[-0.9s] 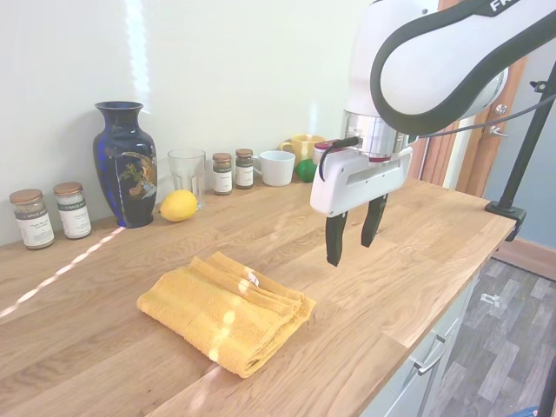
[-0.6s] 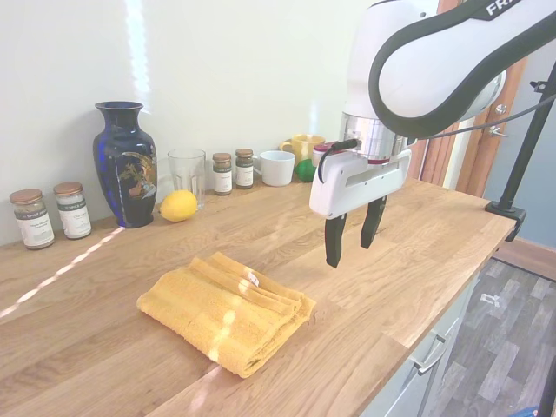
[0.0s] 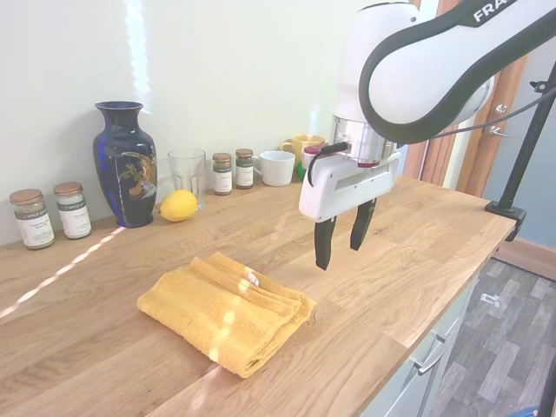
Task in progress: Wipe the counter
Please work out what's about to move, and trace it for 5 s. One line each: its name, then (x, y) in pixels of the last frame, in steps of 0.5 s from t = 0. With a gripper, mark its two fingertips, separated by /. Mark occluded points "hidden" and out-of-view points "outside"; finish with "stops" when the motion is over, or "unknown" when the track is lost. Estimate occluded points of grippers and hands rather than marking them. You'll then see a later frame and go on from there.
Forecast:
yellow towel: (228, 311) (228, 311) (228, 311) (227, 311) (227, 311) (223, 311) (222, 310) (237, 300) (294, 268) (349, 238) (391, 221)
robot gripper: (323, 269)/(355, 249) (262, 276)/(301, 255) (192, 321)/(243, 293) (193, 325)/(239, 297) (194, 329)/(235, 301) (201, 323)/(228, 303) (203, 321)/(225, 306) (219, 309)/(241, 294) (279, 276)/(297, 263) (337, 246)/(352, 234) (381, 228)/(395, 218)

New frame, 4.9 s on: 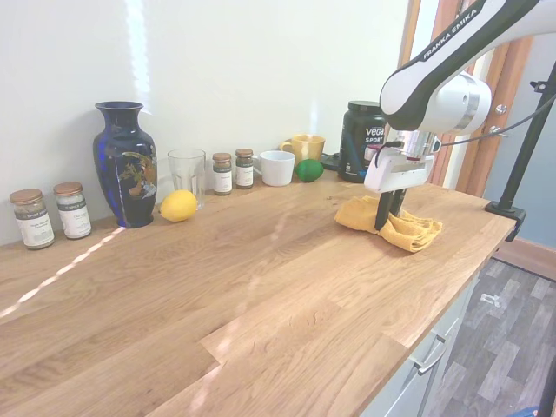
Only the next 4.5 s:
yellow towel: (388, 222) (400, 215) (385, 220) (362, 230) (319, 255) (261, 291) (200, 319) (180, 329) (177, 331) (175, 334)
robot gripper: (379, 229)/(393, 219) (389, 222)/(403, 213) (375, 227)/(389, 218) (353, 238)/(367, 228) (307, 265)/(324, 252) (245, 301)/(265, 286) (180, 329)/(203, 313) (160, 338)/(183, 321) (145, 349)/(184, 322) (129, 360)/(184, 323)

